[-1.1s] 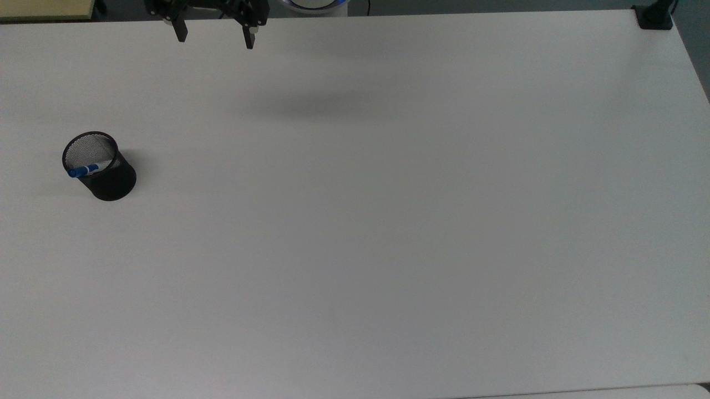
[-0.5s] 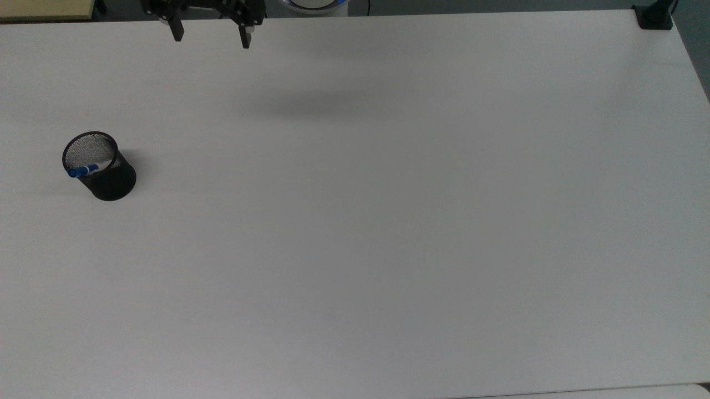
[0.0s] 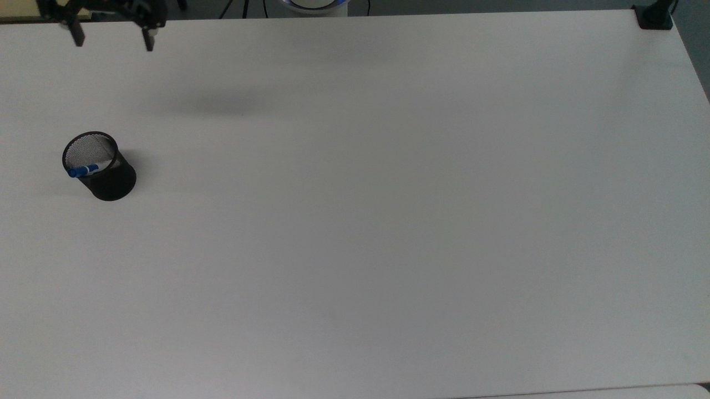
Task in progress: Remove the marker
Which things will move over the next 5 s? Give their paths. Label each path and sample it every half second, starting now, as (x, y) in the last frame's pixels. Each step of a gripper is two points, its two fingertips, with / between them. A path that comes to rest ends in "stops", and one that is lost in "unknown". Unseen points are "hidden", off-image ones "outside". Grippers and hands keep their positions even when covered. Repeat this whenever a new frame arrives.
white marker with blue cap: (95, 168) (95, 168) (96, 168) (99, 168) (100, 167) (98, 167) (98, 167) (94, 160) (89, 127) (147, 100) (210, 129)
gripper: (80, 44)/(145, 49) (44, 128)/(102, 144) (59, 171)/(108, 187) (80, 187)/(84, 189) (66, 178)/(69, 180) (59, 169)/(101, 183) (80, 173)/(105, 181) (81, 173)/(91, 176) (60, 142)/(71, 146) (138, 119)/(148, 121) (201, 150)/(211, 151)

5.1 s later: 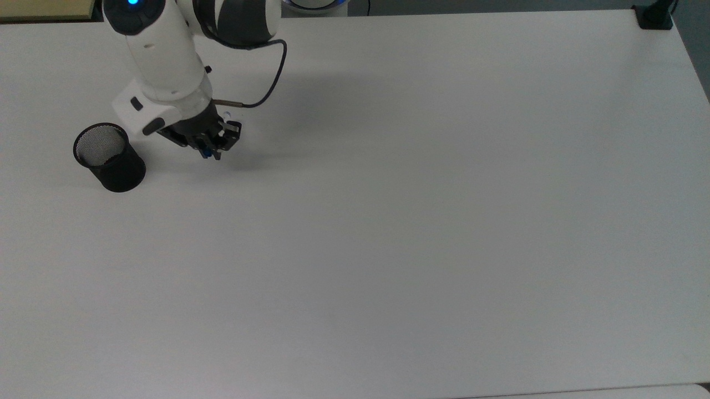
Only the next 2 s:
white marker with blue cap: (217, 133) (239, 159) stops
gripper: (207, 154)/(217, 155) (225, 183)/(244, 184) (207, 179)/(255, 184) (181, 111)/(237, 122) (186, 32)/(246, 42)

